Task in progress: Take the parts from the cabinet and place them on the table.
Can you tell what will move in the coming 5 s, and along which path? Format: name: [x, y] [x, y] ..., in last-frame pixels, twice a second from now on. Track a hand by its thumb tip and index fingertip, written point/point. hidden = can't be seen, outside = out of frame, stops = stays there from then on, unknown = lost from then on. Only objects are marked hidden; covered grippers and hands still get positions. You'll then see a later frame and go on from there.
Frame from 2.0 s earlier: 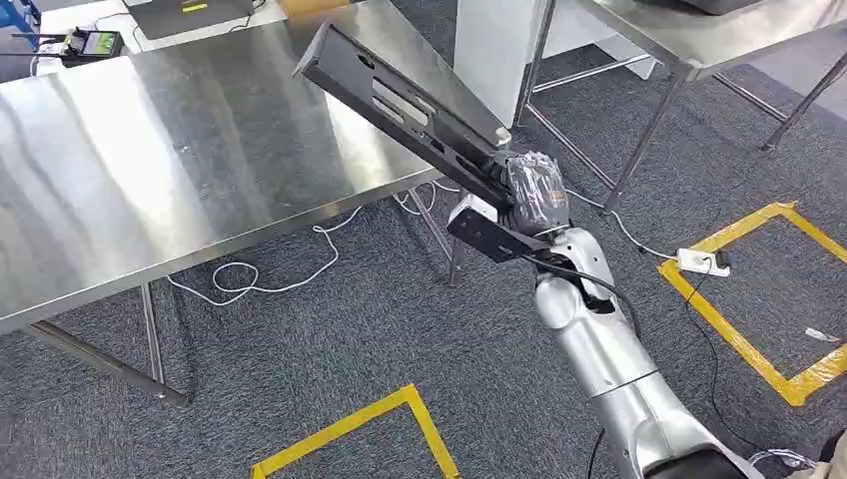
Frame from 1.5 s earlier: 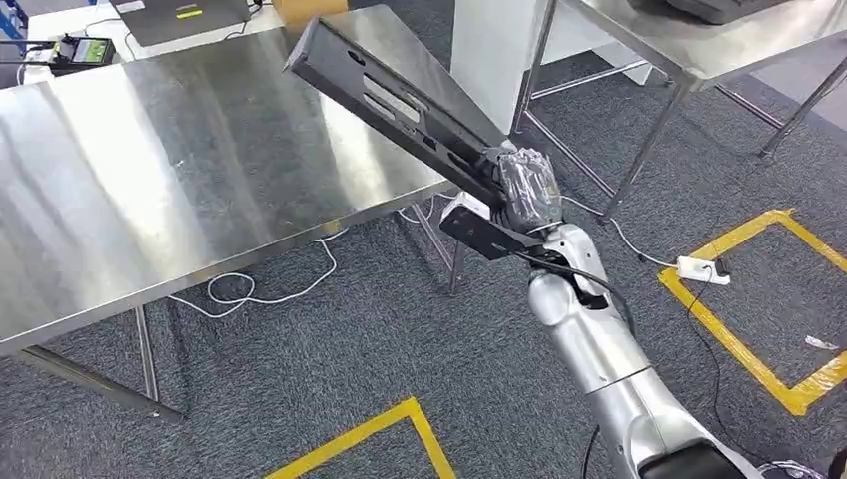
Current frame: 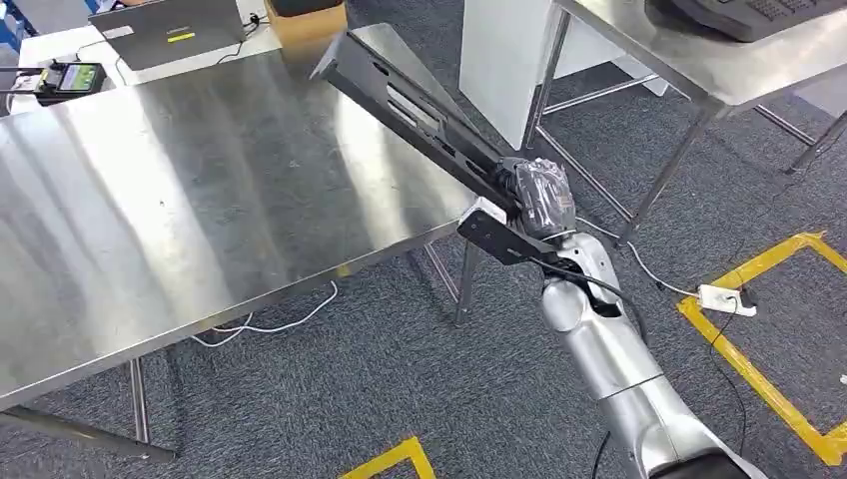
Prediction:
black plastic license plate holder: [482, 168] [487, 174] [493, 180] [499, 187] [499, 188] [499, 188] [499, 188] [503, 188] [517, 192] [563, 210] [625, 237]
five-fingered robot hand: [500, 192]/[512, 168] [505, 198]/[517, 174] [510, 204]/[522, 180] [515, 210]/[527, 187] [515, 211]/[527, 187] [515, 211]/[527, 188] [515, 211]/[527, 187] [519, 211]/[530, 187] [529, 215]/[542, 190] [561, 230]/[576, 205] [606, 251]/[623, 228]

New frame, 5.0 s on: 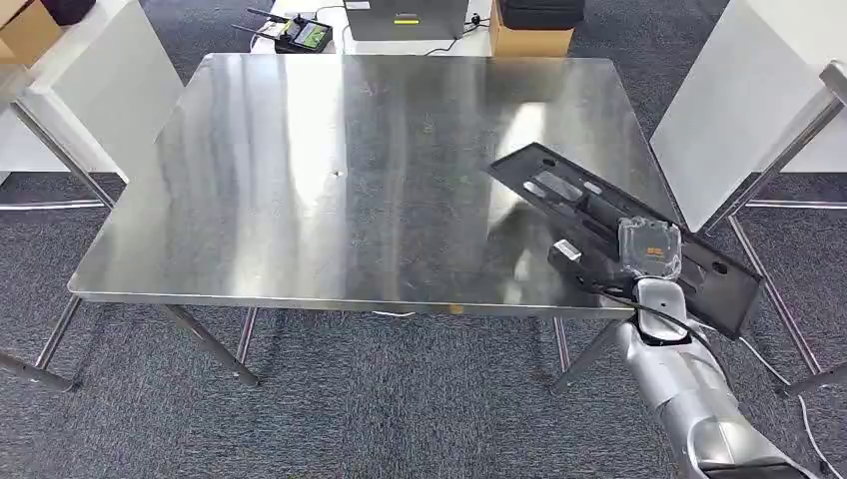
black plastic license plate holder: [625, 237] [582, 224] [524, 206] [459, 205] [454, 216] [480, 224] [480, 228] [480, 228] [480, 228] [480, 228] [477, 222]
five-fingered robot hand: [606, 251]/[623, 228] [552, 236]/[569, 212] [499, 226]/[508, 199] [450, 234]/[448, 204] [452, 244]/[451, 207] [478, 247]/[484, 202] [455, 250]/[470, 183] [430, 240]/[451, 174] [429, 222]/[457, 145] [457, 261]/[480, 171] [462, 330]/[466, 247]

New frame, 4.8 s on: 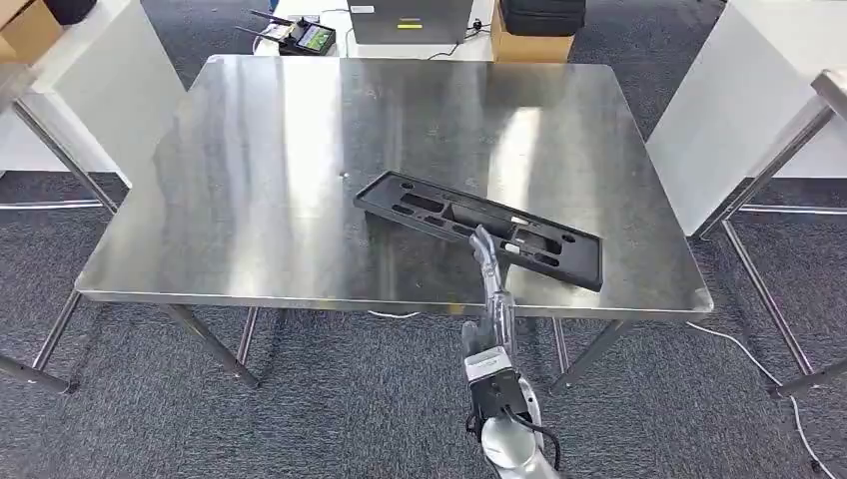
black plastic license plate holder: [480, 229] [471, 211] [462, 193] [449, 168] [479, 146] [480, 117] [492, 94] [495, 68] [504, 49] [499, 28] [497, 20]
five-fingered robot hand: [468, 324]/[472, 237] [453, 338]/[457, 263] [437, 352]/[441, 288] [431, 353]/[434, 299] outside outside outside outside outside outside outside
human hand on the left: outside outside outside outside outside outside outside outside [835, 396]/[827, 390] [825, 372]/[817, 368] [811, 354]/[802, 350]

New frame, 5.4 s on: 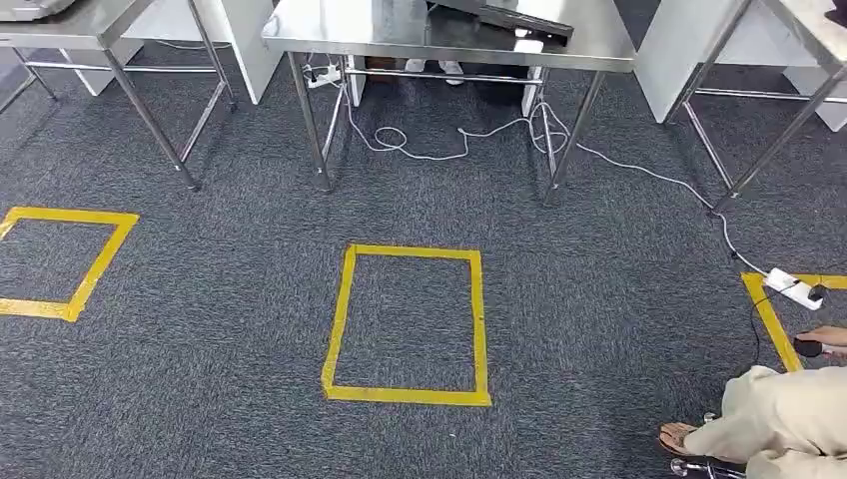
black plastic license plate holder: [496, 15] [458, 12] [419, 10] [352, 9] [256, 20] [162, 34] [71, 57] [16, 75] hidden hidden hidden
human hand on the left: [806, 340]/[795, 336] [771, 315]/[761, 312] [735, 290]/[726, 288] [672, 258]/[663, 256] [594, 222]/[585, 221] [530, 201]/[521, 201] [466, 195]/[459, 197] [407, 195]/[399, 199] [349, 195]/[343, 201] [294, 206]/[287, 213] [249, 216]/[244, 224]
human hand on the right: outside outside outside [750, 449]/[770, 466] [705, 404]/[723, 419] [646, 345]/[662, 356] [594, 298]/[609, 305] [545, 258]/[560, 263] [494, 229]/[507, 232] [441, 222]/[454, 222] [401, 213]/[413, 213]

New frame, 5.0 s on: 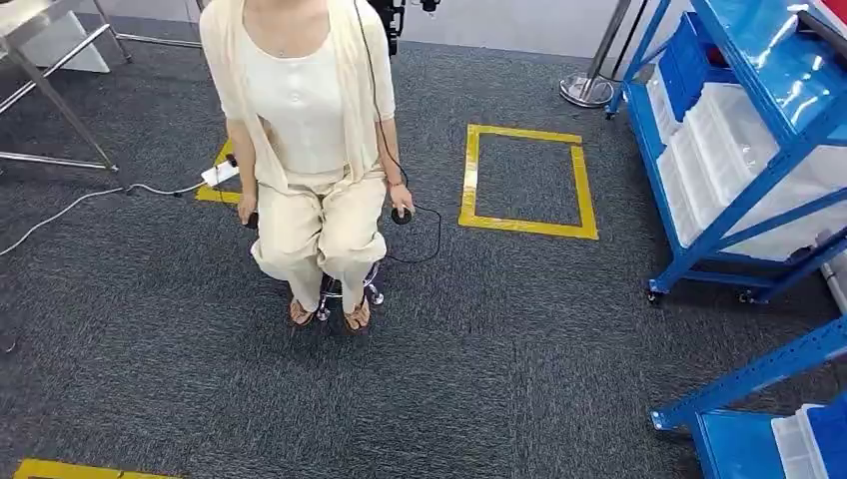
human hand on the left: [249, 216]/[244, 224] [188, 245]/[184, 253] [124, 283]/[120, 292] [33, 348]/[30, 357] outside outside outside outside outside outside outside
human hand on the right: [401, 213]/[413, 213] [349, 221]/[361, 219] [291, 233]/[304, 228] [216, 259]/[228, 253] [164, 287]/[177, 278] [82, 345]/[97, 332] outside outside outside outside outside

